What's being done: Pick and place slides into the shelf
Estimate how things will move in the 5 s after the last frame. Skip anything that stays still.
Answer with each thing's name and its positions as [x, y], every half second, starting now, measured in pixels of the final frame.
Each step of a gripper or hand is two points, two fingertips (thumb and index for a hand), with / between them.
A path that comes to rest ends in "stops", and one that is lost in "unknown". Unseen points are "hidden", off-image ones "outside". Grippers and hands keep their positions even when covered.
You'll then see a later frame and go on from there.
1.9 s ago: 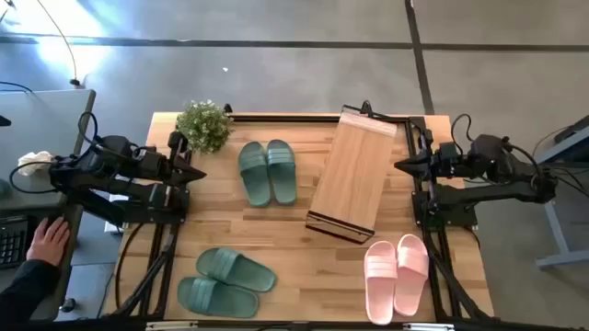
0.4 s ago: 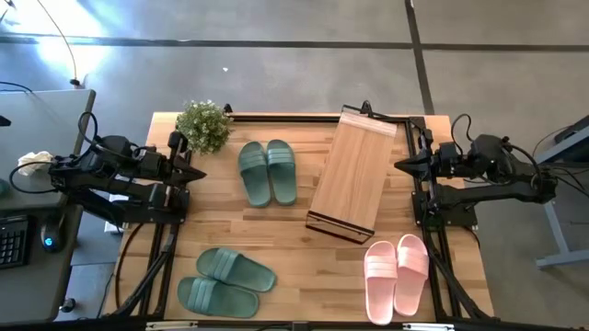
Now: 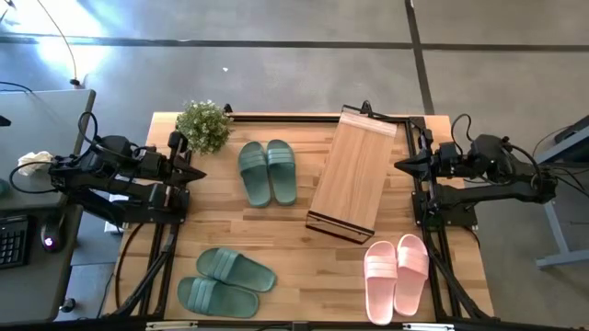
robot's left gripper: [209, 176]/[209, 176] [210, 174]/[210, 174] [210, 173]/[210, 173] [210, 171]/[210, 171] [229, 167]/[229, 167] [243, 165]/[243, 165] [248, 172]/[246, 177] [252, 163]/[250, 171] [258, 158]/[257, 167] [258, 158]/[257, 166] [254, 156]/[254, 159]
robot's right gripper: [393, 165]/[393, 165] [393, 165]/[393, 165] [395, 160]/[395, 160] [432, 126]/[432, 126] [432, 130]/[432, 130] [418, 137]/[418, 137] [415, 139]/[415, 139] [410, 142]/[410, 142] stops

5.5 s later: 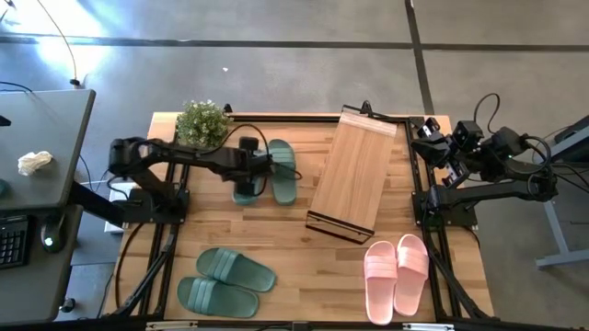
green slide sandal: [250, 175] [261, 157] [271, 139] [281, 123] [290, 123] [298, 133] [304, 137] [306, 141] stops
hand on the right: outside outside outside [225, 316]/[239, 299] [246, 293]/[260, 276] [259, 294]/[273, 280] [267, 296]/[281, 283] [273, 298]/[289, 286] [275, 297]/[293, 284] [276, 295]/[290, 280] outside
robot's left gripper: [253, 161]/[253, 161] [263, 147]/[263, 147] [275, 124]/[275, 124] [294, 115]/[294, 115] [303, 120]/[303, 120] [313, 132]/[313, 132] [318, 136]/[318, 136] [319, 140]/[318, 140] [321, 139]/[318, 140] [323, 135]/[315, 137] [314, 124]/[305, 130]
robot's right gripper: [409, 142]/[409, 142] [410, 142]/[410, 142] [411, 141]/[411, 141] [410, 134]/[410, 134] [408, 129]/[408, 129] [407, 124]/[407, 124] [406, 126]/[406, 126] [404, 128]/[404, 128] stops

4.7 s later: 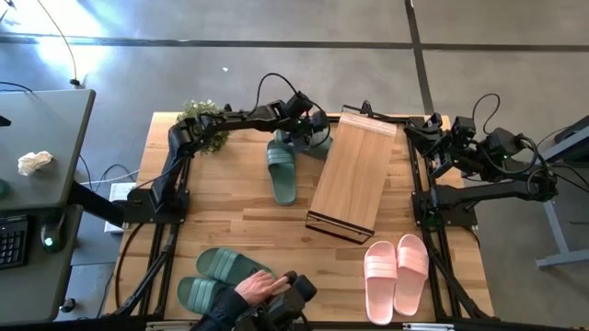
green slide sandal: [282, 171] [282, 171] [282, 171] [282, 171] [282, 171] [282, 170] [282, 169] [276, 170] [266, 170] [256, 171] [276, 174]
hand on the right: [276, 293]/[287, 279] outside outside outside outside outside outside outside outside outside [234, 329]/[237, 322]
robot's left gripper: [322, 130]/[313, 133] [300, 121]/[293, 130] [279, 143]/[276, 150] [281, 156]/[279, 161] [278, 157]/[277, 163] [280, 155]/[280, 160] [281, 155]/[281, 157] [285, 163]/[285, 163] [270, 163]/[270, 163] [270, 167]/[270, 167] [289, 171]/[289, 171]
robot's right gripper: [403, 129]/[403, 129] [402, 131]/[402, 131] [399, 140]/[399, 140] [396, 146]/[396, 146] stops

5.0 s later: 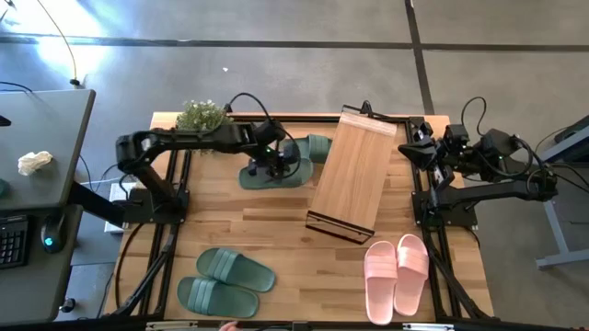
green slide sandal: [276, 174] [285, 175] [294, 175] [299, 177] stops
hand on the right: [234, 329]/[237, 322] [246, 329]/[252, 323] [259, 329]/[266, 325] outside outside outside outside outside outside outside outside
robot's left gripper: [289, 171]/[289, 171] [304, 173]/[304, 173] [309, 173]/[309, 173] [313, 174]/[309, 175] [313, 167]/[306, 168] [295, 136]/[292, 142] [272, 132]/[272, 133] [268, 144]/[268, 144] [269, 155]/[269, 155] [289, 146]/[289, 146] [292, 141]/[292, 141]

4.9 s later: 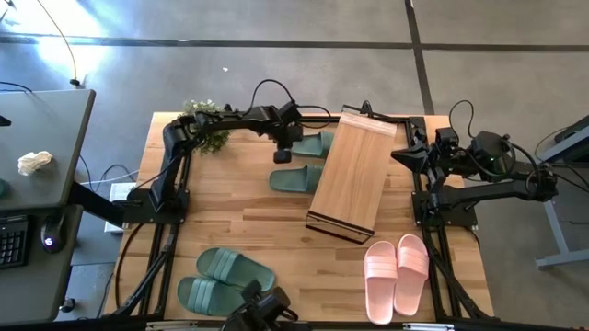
green slide sandal: [319, 145] [319, 145] [325, 145] [331, 145] [337, 144] stops
hand on the right: outside [224, 329]/[229, 321] outside outside outside outside [230, 326]/[236, 315] [242, 328]/[247, 319] [253, 329]/[259, 322] [258, 329]/[264, 324] outside
robot's left gripper: [291, 144]/[291, 144] [278, 137]/[278, 137] [284, 149]/[284, 149] [297, 143]/[297, 143] [305, 141]/[305, 141] [307, 141]/[307, 141] [296, 147]/[296, 147] [301, 171]/[301, 171] [306, 173]/[306, 173] [306, 170]/[306, 170] [287, 184]/[287, 184]

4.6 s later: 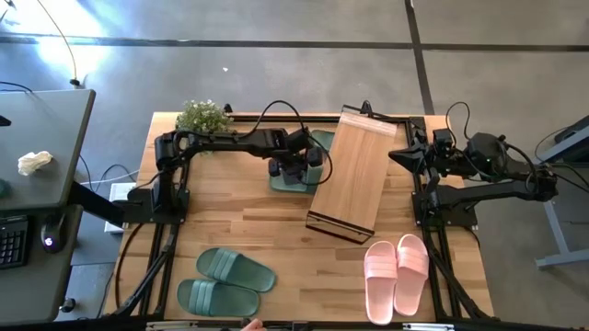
green slide sandal: [302, 179] [306, 176] [309, 174] [312, 172] [315, 171] stops
robot's left gripper: [307, 170]/[306, 170] [287, 184]/[286, 184] [291, 179]/[291, 179] [305, 160]/[305, 160] [309, 161]/[309, 161] [305, 162]/[305, 162] [304, 159]/[304, 159] [297, 163]/[297, 163] [296, 164]/[296, 164] [300, 164]/[300, 164] [296, 154]/[296, 154]

